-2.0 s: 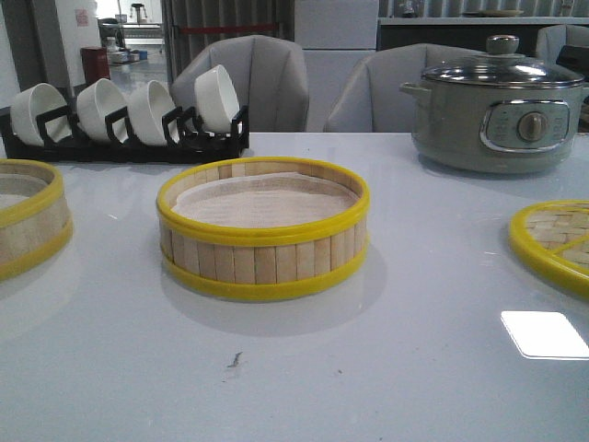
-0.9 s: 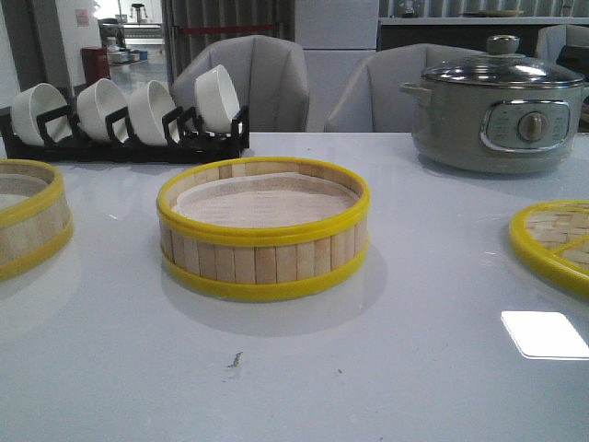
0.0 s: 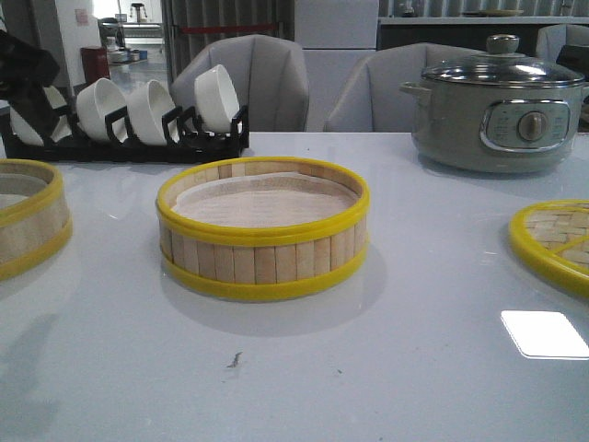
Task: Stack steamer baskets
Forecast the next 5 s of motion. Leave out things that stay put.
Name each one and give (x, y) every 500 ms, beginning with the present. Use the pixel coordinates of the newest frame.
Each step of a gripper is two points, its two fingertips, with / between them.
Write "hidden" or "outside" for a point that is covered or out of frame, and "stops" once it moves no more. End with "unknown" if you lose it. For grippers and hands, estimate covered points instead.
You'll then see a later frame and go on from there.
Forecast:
bamboo steamer basket with yellow rims: (28, 217) (28, 217) (28, 217) (28, 217) (28, 189) (102, 122) (193, 152) (253, 173) stops
robot's left gripper: (2, 143)/(49, 151) (20, 187)/(64, 191) (30, 220)/(73, 223) (41, 242)/(73, 243) (61, 192)/(74, 192) (191, 111)/(204, 111) (341, 179)/(354, 182) (360, 187)/(373, 190) stops

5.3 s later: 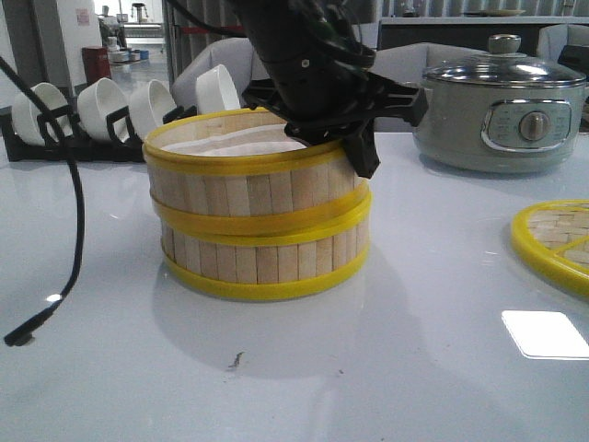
robot's left gripper: (364, 188)/(377, 190) (365, 186)/(379, 188) (365, 186)/(379, 189) (367, 187)/(380, 190) (365, 186)/(386, 189) (375, 176)/(409, 181) (377, 137)/(410, 140) (318, 100)/(331, 100) outside outside outside

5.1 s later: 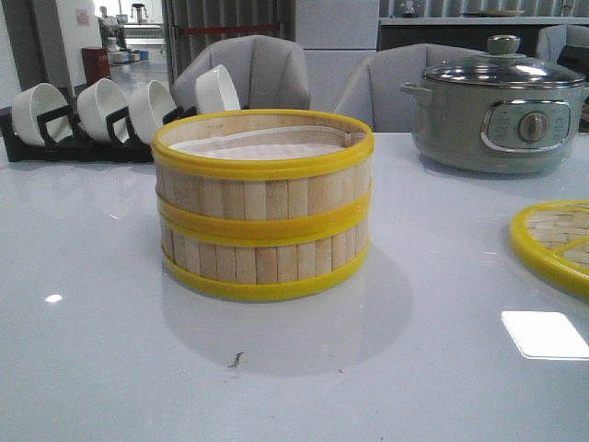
woven steamer lid with yellow rim: (558, 245) (558, 245) (558, 245) (558, 245) (558, 245) (558, 245) (555, 241) (520, 167) (398, 76) (274, 109) (263, 132)
robot's right gripper: outside outside outside outside outside outside outside outside outside (291, 50)/(312, 50) (285, 68)/(306, 68)

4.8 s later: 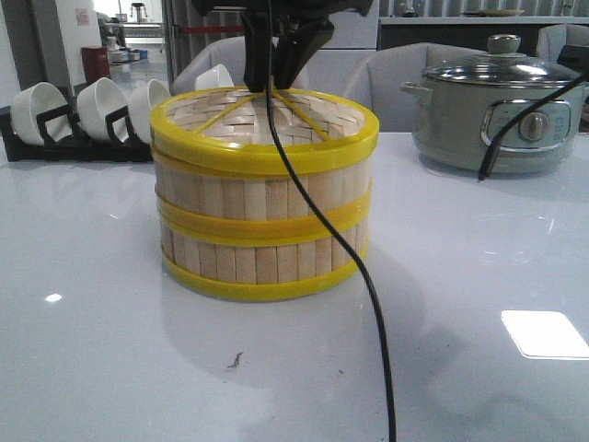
robot's right gripper: (288, 63)/(309, 63) (284, 68)/(305, 67) (270, 63)/(310, 62) outside outside outside stops

